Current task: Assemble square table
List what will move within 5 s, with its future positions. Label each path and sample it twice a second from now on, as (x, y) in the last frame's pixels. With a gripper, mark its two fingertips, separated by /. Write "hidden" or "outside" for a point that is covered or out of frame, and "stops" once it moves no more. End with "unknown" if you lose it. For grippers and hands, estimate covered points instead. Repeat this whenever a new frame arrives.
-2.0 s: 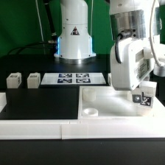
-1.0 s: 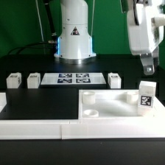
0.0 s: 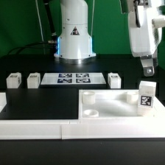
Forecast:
gripper: (153, 67)/(151, 73) (145, 69)/(154, 72) (142, 71)/(160, 72) (118, 72)/(144, 72) (115, 74)/(142, 72) (117, 78)/(141, 76) (116, 77)/(139, 75) (105, 75)/(127, 75) (102, 76)/(124, 78) (108, 78)/(129, 81) (112, 79)/(122, 80)

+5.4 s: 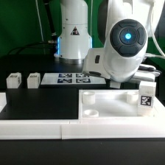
white tagged table leg: (114, 80) (105, 65) (99, 57) (98, 57) (95, 62) (91, 66) (90, 73) (91, 83) (91, 92) (91, 95) (91, 97)
gripper: (111, 79)/(121, 81) (99, 58)/(109, 59) (98, 59)/(109, 59) (91, 52)/(104, 52) (89, 56)/(102, 56) (84, 56)/(100, 56) (83, 62)/(99, 62) (86, 73)/(101, 74) (85, 87)/(99, 88) (88, 90)/(102, 91) (81, 89)/(109, 92)

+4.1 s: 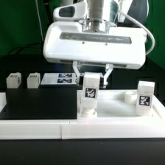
white tagged table leg: (90, 94) (91, 95) (91, 97) (92, 98) (90, 98) (89, 97) (89, 97) (89, 97) (89, 97) (90, 98) (90, 98)
gripper: (86, 89)/(101, 90) (88, 90)/(103, 91) (80, 89)/(111, 92) (79, 89)/(111, 92) (53, 67)/(87, 67) (66, 73)/(101, 69) (70, 76)/(104, 72) (77, 92)/(110, 85) (78, 95)/(111, 88) (77, 93)/(109, 90) (82, 94)/(106, 91)

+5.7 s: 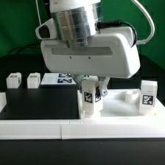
gripper: (88, 93)/(100, 95) (97, 93)/(101, 98) (87, 93)/(105, 98) (81, 95)/(111, 96) (83, 95)/(112, 93) (86, 94)/(100, 95) (85, 94)/(90, 98) (83, 94)/(98, 98) (78, 96)/(109, 95) (77, 98)/(108, 94) (84, 97)/(98, 96)

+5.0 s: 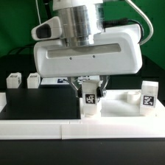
gripper: (84, 97)/(98, 96) (88, 95)/(93, 99) (88, 95)/(92, 100) (77, 97)/(102, 99) (75, 97)/(107, 95) (84, 96)/(98, 96) (87, 95)/(94, 99) (91, 93)/(90, 99) (87, 92)/(99, 101) (80, 95)/(109, 98) (83, 96)/(107, 97)

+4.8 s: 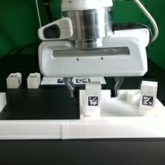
gripper: (80, 96)/(110, 96) (88, 96)/(102, 97) (91, 95)/(98, 100) (95, 95)/(97, 100) (97, 94)/(92, 100) (97, 94)/(90, 101) (106, 75)/(97, 85) (110, 67)/(102, 76) (110, 67)/(103, 77) (100, 67)/(102, 74) (87, 68)/(106, 70)

